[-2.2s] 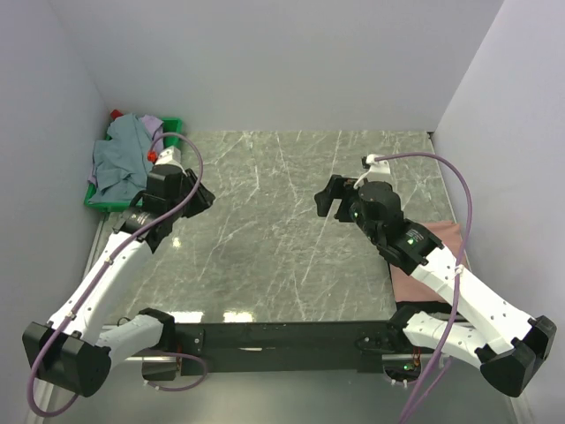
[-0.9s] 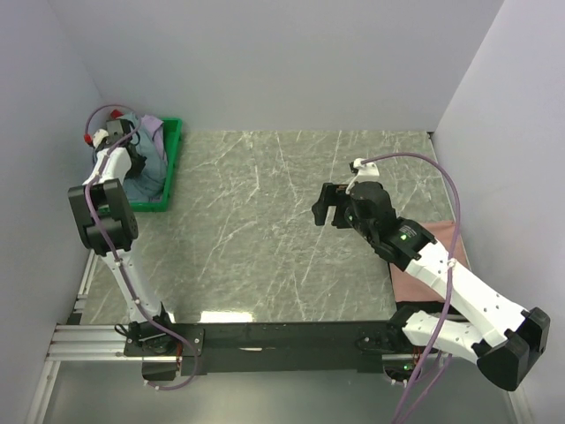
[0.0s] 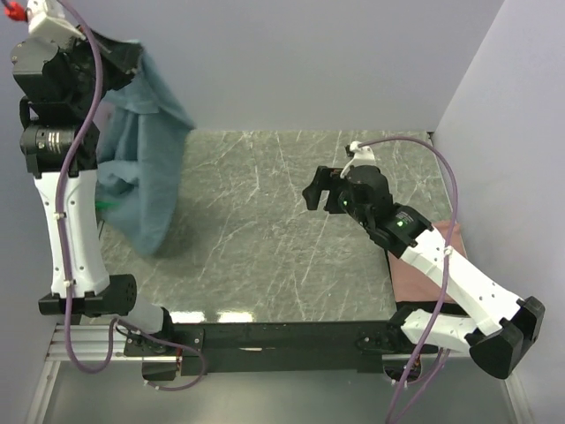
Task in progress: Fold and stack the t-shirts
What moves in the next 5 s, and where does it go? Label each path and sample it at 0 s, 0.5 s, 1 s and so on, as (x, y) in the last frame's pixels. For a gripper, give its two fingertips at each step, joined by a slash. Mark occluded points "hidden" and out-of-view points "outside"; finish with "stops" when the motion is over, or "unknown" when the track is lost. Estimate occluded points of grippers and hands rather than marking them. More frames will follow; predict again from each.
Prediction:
blue-grey t-shirt: (141, 155) (232, 188) (269, 205) (272, 205) (272, 205) (272, 205) (272, 205) (275, 201) (275, 189) (274, 197) (273, 169)
robot's left gripper: (139, 46)/(139, 46) (251, 75)/(251, 75) (252, 173)/(266, 165) (179, 222)/(189, 208) (176, 244)/(184, 232) (176, 257)/(183, 246) (179, 250)/(183, 244) (175, 234)/(175, 234) (133, 154)/(133, 154) (90, 125)/(90, 125) (149, 68)/(149, 68)
robot's right gripper: (305, 191)/(332, 191) (308, 195)/(334, 196) (310, 236)/(332, 238) (292, 235)/(304, 237) (286, 237)/(296, 240) (289, 241)/(299, 245) (289, 242)/(296, 245) (312, 217)/(312, 217) (377, 167)/(377, 167) (439, 137)/(439, 137) (379, 66)/(379, 66)

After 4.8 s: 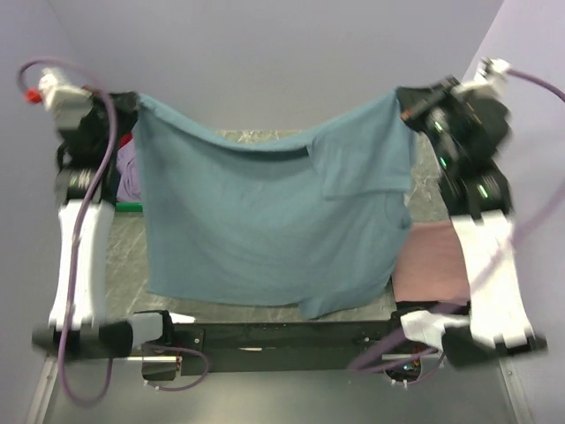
blue-grey t-shirt: (275, 214) (269, 81) (282, 134) (282, 187) (283, 193) (286, 193) (287, 188) (288, 185) stops
robot's left gripper: (133, 93)/(133, 93) (122, 16)/(122, 16) (166, 156)/(166, 156) (173, 217)/(173, 217) (170, 225)/(170, 225) (179, 208)/(179, 208) (183, 192)/(183, 192) (182, 191)/(182, 191) (183, 189)/(183, 189) (184, 191)/(189, 180) (180, 184)/(189, 168)
robot's right gripper: (400, 88)/(400, 88) (395, 14)/(395, 14) (364, 161)/(364, 161) (360, 226)/(360, 226) (372, 241)/(372, 241) (371, 236)/(371, 236) (369, 211)/(369, 211) (372, 204)/(372, 204) (375, 203)/(375, 203) (370, 198)/(376, 206) (368, 195)/(380, 206)

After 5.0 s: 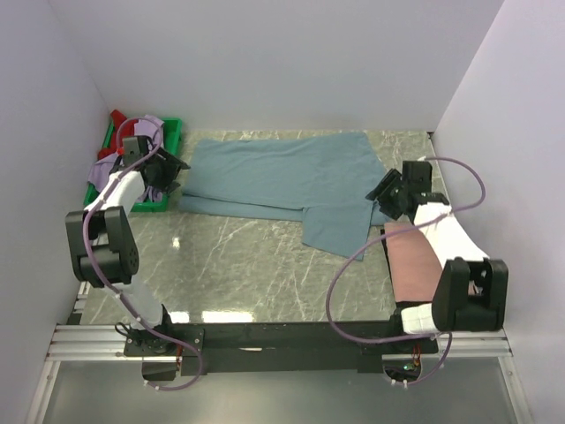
robot's left gripper: (180, 184)/(189, 168) (182, 189)/(192, 174) (184, 192)/(193, 176) (184, 192)/(193, 177) (184, 191)/(192, 176) (186, 188)/(193, 175) (189, 183)/(195, 172) (187, 176)/(194, 165) (193, 188)/(200, 178) (188, 195)/(195, 185) (188, 213)/(195, 203)
robot's right gripper: (368, 197)/(380, 208) (364, 218)/(376, 228) (358, 241)/(369, 248) (355, 251)/(365, 258) (356, 249)/(356, 249) (353, 176)/(353, 176) (353, 158)/(353, 158) (359, 144)/(359, 144) (353, 149)/(361, 156) (362, 188)/(373, 198) (363, 222)/(372, 232)

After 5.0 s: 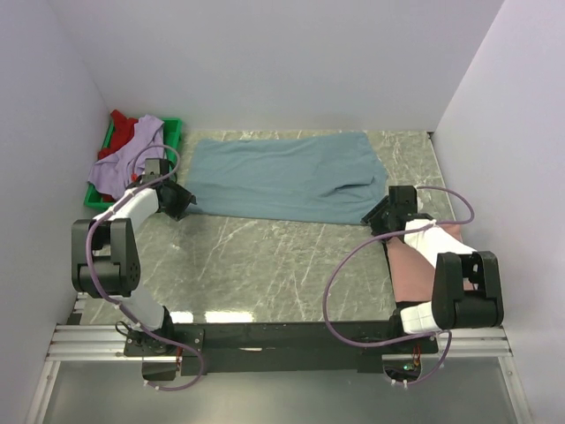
blue-grey t-shirt: (286, 178) (286, 178) (286, 178) (286, 178) (286, 179) (285, 187) (282, 203) (282, 208) stops
robot's left gripper: (188, 213)/(195, 203) (187, 213)/(194, 203) (182, 213)/(188, 203) (179, 215)/(185, 207) (182, 204)/(182, 204) (174, 208)/(174, 208) (169, 234)/(169, 234) (161, 217)/(172, 202) (171, 196)/(183, 185) (174, 197)/(187, 186) (175, 198)/(187, 187)
robot's right gripper: (363, 221)/(372, 231) (370, 222)/(379, 233) (376, 221)/(384, 232) (374, 215)/(382, 225) (376, 220)/(376, 220) (381, 219)/(381, 219) (377, 241)/(378, 241) (375, 210)/(385, 219) (338, 176)/(348, 180) (322, 185)/(330, 187) (316, 188)/(324, 190)

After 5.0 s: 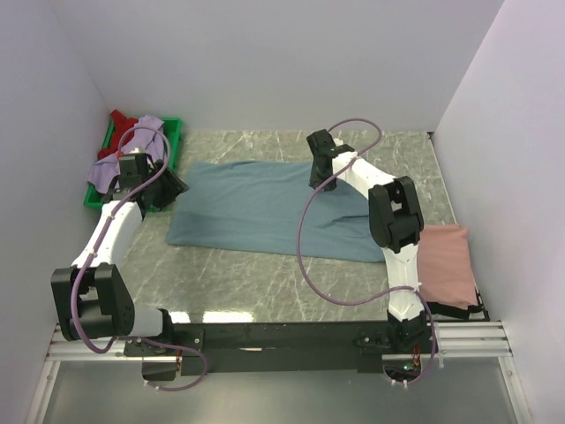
robot's left gripper: (175, 198)/(187, 187) (175, 198)/(187, 188) (175, 198)/(187, 188) (175, 198)/(187, 188) (176, 199)/(188, 189) (176, 200)/(188, 190) (177, 203)/(189, 192) (179, 203)/(191, 191) (188, 176)/(200, 165) (191, 163)/(199, 155) (196, 165)/(200, 162)
robot's right gripper: (316, 188)/(324, 190) (317, 191)/(319, 192) (318, 192)/(318, 192) (311, 191)/(311, 191) (304, 191)/(304, 191) (304, 193)/(304, 193) (302, 190)/(302, 190) (297, 190)/(305, 190) (322, 164)/(330, 167) (338, 156)/(346, 160) (348, 154)/(355, 158)

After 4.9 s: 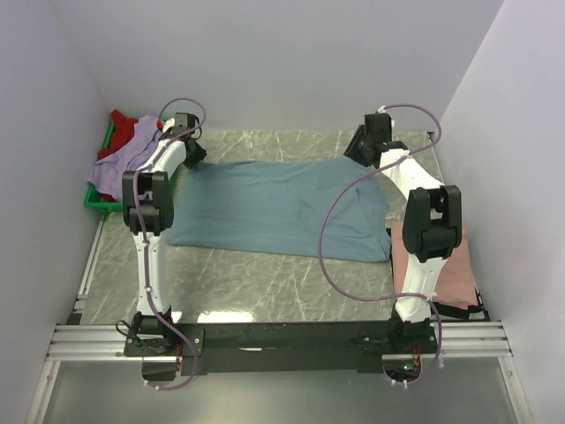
robot's left gripper: (195, 165)/(201, 160) (198, 163)/(198, 163) (199, 162)/(199, 162) (200, 159)/(200, 159) (197, 154)/(197, 154) (191, 151)/(191, 151) (188, 162)/(188, 162) (185, 171)/(185, 171) (178, 171)/(187, 159) (169, 230)/(177, 218) (177, 245)/(184, 234)
robot's right gripper: (346, 154)/(354, 158) (358, 158)/(367, 164) (365, 156)/(374, 164) (358, 157)/(362, 161) (365, 162)/(365, 162) (373, 155)/(373, 155) (374, 170)/(374, 170) (374, 183)/(374, 183) (377, 171)/(385, 181) (368, 243)/(376, 253) (369, 256)/(377, 267)

